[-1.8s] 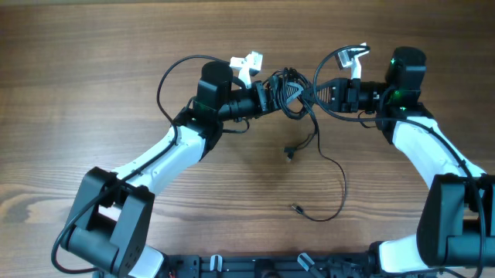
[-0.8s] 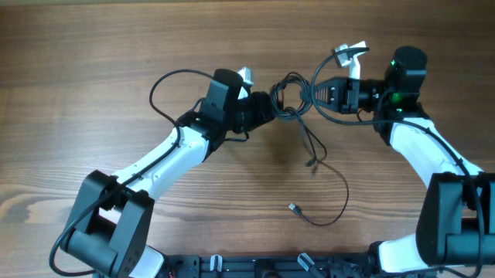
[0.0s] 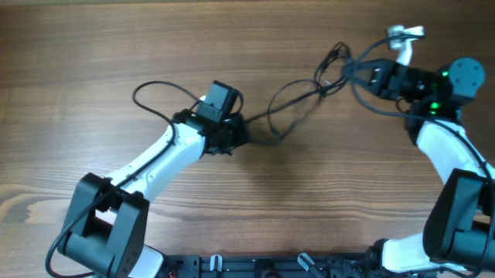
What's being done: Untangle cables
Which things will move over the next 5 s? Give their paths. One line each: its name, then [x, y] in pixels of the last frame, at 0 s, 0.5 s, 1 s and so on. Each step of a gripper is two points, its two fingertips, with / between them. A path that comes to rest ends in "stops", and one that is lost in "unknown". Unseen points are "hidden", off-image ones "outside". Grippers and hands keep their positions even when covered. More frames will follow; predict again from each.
black cable with silver plug: [311, 97] [333, 100] [328, 98] [322, 97] [308, 102] [302, 120] [306, 128] [308, 132] stops
thick black cable: [309, 94] [321, 97] [319, 95] [314, 95] [302, 98] [298, 100] [301, 110] [306, 118] stops
thin black cable: [303, 102] [313, 112] [310, 111] [306, 110] [296, 112] [293, 115] [297, 126] [302, 134] stops
robot's left gripper: [235, 141]/[246, 136] [206, 146]/[218, 139] [269, 124]/[296, 116] [315, 125]/[347, 140] [329, 150]/[329, 150] [287, 155]/[292, 160] [239, 123]/[272, 146] [247, 115]/[281, 136] [255, 116]/[291, 124] [229, 107]/[265, 105] [229, 107]/[265, 104]
robot's right gripper: [346, 69]/[346, 68] [369, 62]/[369, 62] [363, 65]/[363, 65] [348, 67]/[348, 68] [333, 72]/[333, 72] [335, 72]/[335, 73] [337, 98]/[340, 103] [369, 136]/[393, 156] [353, 100]/[380, 113] [311, 107]/[331, 104] [312, 110]/[326, 108]

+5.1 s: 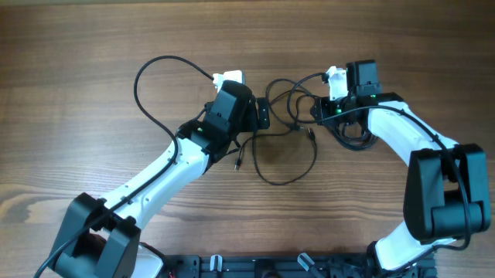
black cable with silver plug: [308, 133] [308, 133] [302, 137] [286, 111] [300, 83] [325, 67] [371, 80] [389, 111] [397, 125] [395, 121] [372, 104]
robot's left gripper: [229, 107]/[265, 105] [229, 107]/[265, 105] [218, 108]/[252, 101] [193, 102]/[220, 86] [227, 111]/[253, 101] [272, 116]/[302, 118] [275, 136]/[303, 137] [262, 130]/[276, 126] [256, 128]/[286, 118] stops
robot's right gripper: [312, 111]/[325, 109] [322, 116]/[323, 116] [296, 105]/[297, 105] [271, 60]/[272, 60] outside outside outside outside [481, 70]/outside [443, 130]/[452, 141] [392, 82]/[392, 82]

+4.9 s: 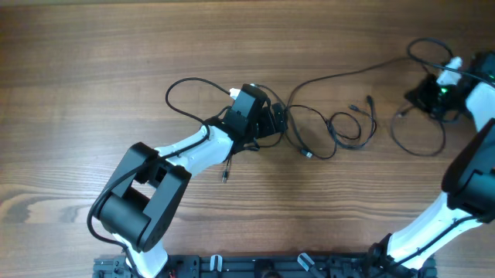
black cable with silver plug: [381, 104] [335, 104] [290, 104] [282, 101] [279, 102] [331, 75] [370, 56] hidden hidden [493, 143] [493, 143]
robot's left gripper: [256, 128]/[286, 117] [255, 129]/[273, 122] [204, 124]/[225, 104] [199, 129]/[222, 107] [198, 129]/[222, 107] [198, 132]/[222, 109] [198, 132]/[222, 109] [198, 132]/[221, 109] [199, 128]/[223, 106] [153, 115]/[192, 105] [115, 157]/[159, 144]
robot's right gripper: [404, 94]/[404, 94] [314, 52]/[314, 52] [266, 105]/[266, 105] [267, 126]/[281, 120] [261, 131]/[263, 130] [276, 68]/[276, 68] [465, 14]/[465, 14] outside outside outside [469, 88]/[488, 121]

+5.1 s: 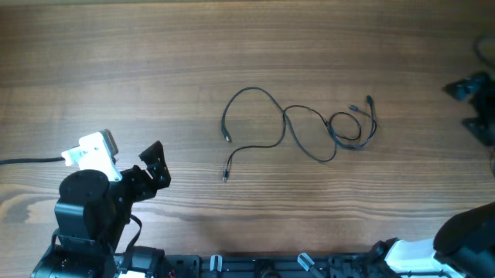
robot's right gripper: [444, 88]/[463, 120] [368, 92]/[397, 112] [338, 125]/[364, 143] [298, 122]/[314, 141] [271, 130]/[295, 138] [295, 131]/[328, 141] [273, 137]/[301, 151] [283, 141]/[315, 155] [283, 147]/[315, 163] [279, 143]/[311, 158] [310, 133]/[347, 146]

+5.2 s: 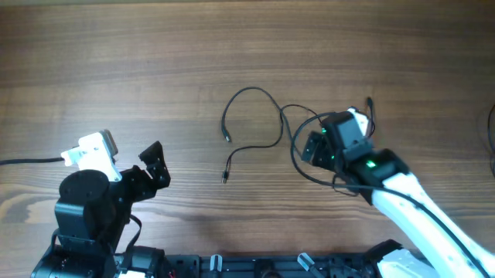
thick black cable: [297, 125] [289, 126] [275, 131] [275, 133] [271, 116] [286, 113] [302, 110] [300, 124] [298, 126] [296, 129] [294, 132]
thin black cable: [295, 134] [286, 137] [269, 144] [268, 144] [261, 137] [267, 137] [272, 137] [286, 148] [285, 152] stops
robot's left gripper: [114, 157]/[158, 144] [114, 157]/[158, 144] [114, 157]/[158, 144] [114, 157]/[158, 144] [114, 157]/[158, 144] [114, 157]/[158, 144] [114, 157]/[158, 144] [114, 157]/[158, 144] [114, 157]/[158, 144] [124, 153]/[167, 143] [161, 134]/[199, 128]
robot's right gripper: [310, 145]/[343, 155] [287, 152]/[287, 152] [281, 156]/[281, 156] [290, 160]/[290, 160] [288, 119]/[288, 119] [309, 113]/[310, 113] [342, 84]/[342, 84] [336, 102]/[336, 102] [331, 104]/[331, 104] [330, 106]/[330, 106] [323, 119]/[323, 119]

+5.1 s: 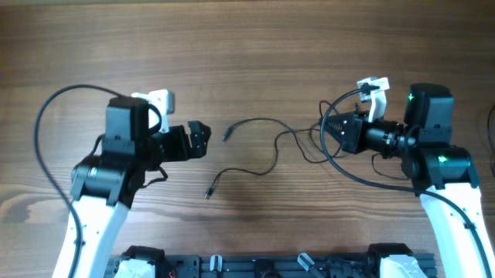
thick black cable: [294, 133] [289, 135] [284, 138] [283, 137] [289, 130] [294, 124] [302, 112] [311, 100] [340, 77] [456, 77] [452, 83]
robot's left gripper: [171, 134]/[208, 131] [207, 129]/[237, 139] [258, 134]/[278, 156] [265, 142]/[286, 167] [192, 135]/[230, 142] [119, 156]/[162, 144] stops
robot's right gripper: [321, 121]/[321, 121] [311, 133]/[311, 133] [307, 142]/[307, 142] [311, 128]/[312, 128] [319, 119]/[319, 119] [324, 93]/[324, 93] [351, 55]/[351, 55] [354, 47]/[354, 47] [426, 9]/[426, 9] outside [462, 38]/[462, 38]

